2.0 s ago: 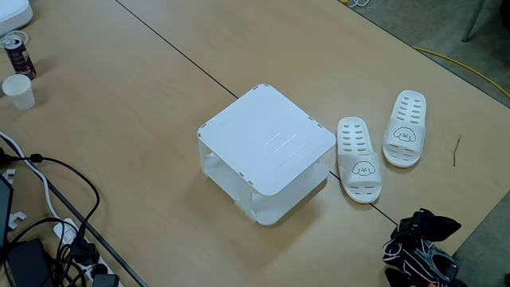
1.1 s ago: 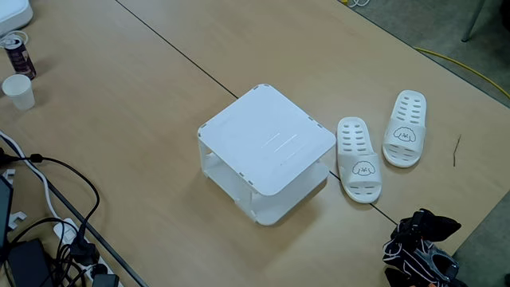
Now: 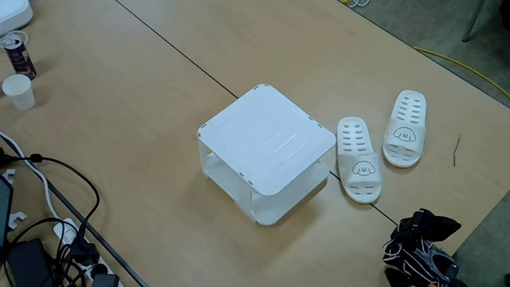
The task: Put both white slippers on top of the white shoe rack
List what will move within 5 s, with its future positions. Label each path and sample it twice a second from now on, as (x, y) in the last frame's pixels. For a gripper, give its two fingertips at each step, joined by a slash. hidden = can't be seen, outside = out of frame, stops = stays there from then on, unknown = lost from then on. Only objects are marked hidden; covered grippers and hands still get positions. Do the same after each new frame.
white slipper with dog drawing: (359, 160) (359, 160) (359, 160) (359, 160) (359, 160) (359, 160) (359, 160) (359, 160) (357, 158) (357, 158) (359, 144)
gripper: (457, 220)/(457, 219) (457, 220)/(457, 219) (457, 220)/(457, 219) (441, 194)/(440, 194) (426, 146)/(426, 146) (388, 123)/(387, 124) (375, 155)/(371, 161) (368, 175)/(366, 182) (365, 164)/(362, 171) (361, 162)/(359, 169) (365, 155)/(365, 156)

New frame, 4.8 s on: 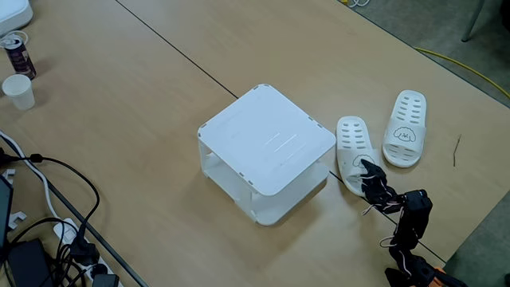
white slipper with dog drawing: (357, 156) (362, 125) (356, 99) (302, 108) (270, 126) (241, 146) (240, 147) (243, 144) (250, 140) stops
gripper: (362, 161)/(361, 164) (376, 135)/(375, 136) (369, 111)/(369, 112) (320, 121)/(320, 122) (286, 138)/(286, 139) (264, 149)/(264, 150) (261, 150)/(261, 151) (265, 145)/(265, 146) (272, 143)/(272, 143) (270, 145)/(268, 149) (267, 148)/(266, 153)

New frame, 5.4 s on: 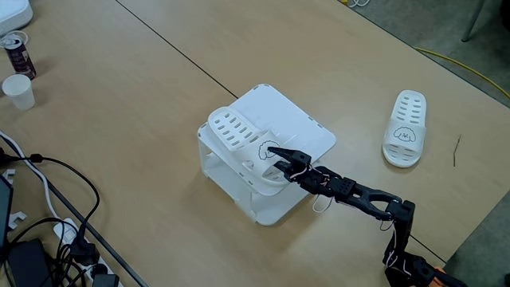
gripper: (269, 149)/(267, 153) (270, 148)/(269, 152) (275, 149)/(274, 154) (290, 157)/(289, 161) (325, 148)/(322, 152) (399, 112)/(397, 116) (416, 129)/(411, 138) (406, 142)/(401, 152) (404, 144)/(399, 152) (404, 134)/(399, 142) (404, 131)/(401, 136)

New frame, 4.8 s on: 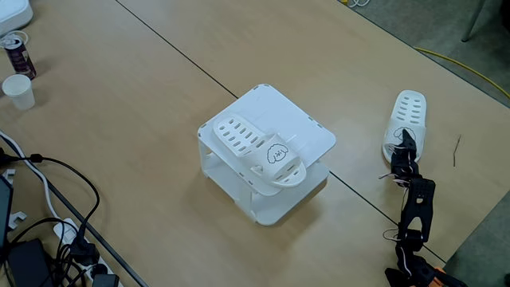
white slipper with dog drawing: (406, 129) (410, 126) (384, 109) (357, 91) (331, 90) (306, 100) (292, 112) (285, 126) (280, 130) (280, 126) (283, 122)
gripper: (404, 131)/(399, 139) (411, 133)/(410, 133) (413, 112)/(412, 113) (379, 87)/(378, 88) (329, 96)/(328, 97) (309, 105)/(309, 106) (311, 116)/(310, 117) (300, 129)/(300, 130) (294, 136)/(294, 137) (298, 130)/(298, 131) (304, 125)/(304, 126)

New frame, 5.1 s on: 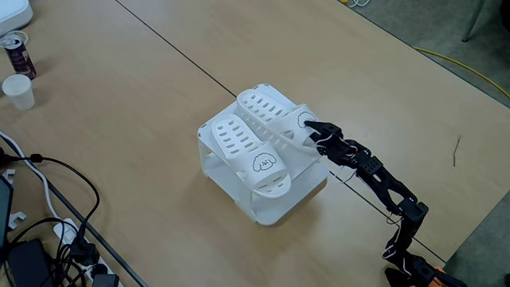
gripper: (305, 124)/(305, 125) (302, 127)/(302, 128) (301, 128)/(301, 130) (297, 131)/(297, 132) (295, 133)/(295, 139) (295, 133)/(295, 142) (306, 136)/(305, 144) (291, 165)/(291, 174) (286, 168)/(286, 176) (274, 168)/(275, 176) (274, 159)/(274, 167)

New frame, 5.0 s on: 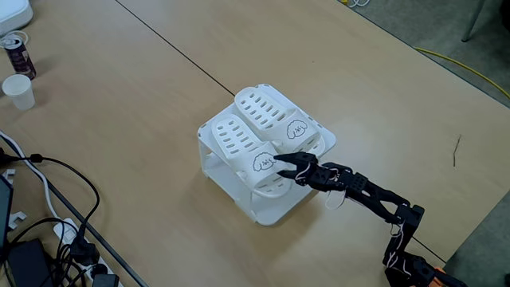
gripper: (274, 159)/(274, 167) (278, 152)/(279, 160) (280, 150)/(280, 159) (289, 154)/(289, 163) (305, 168)/(305, 169) (294, 196)/(294, 196) (288, 187)/(288, 188) (288, 184)/(288, 184) (289, 181)/(289, 181) (302, 181)/(302, 182) (342, 159)/(341, 160)

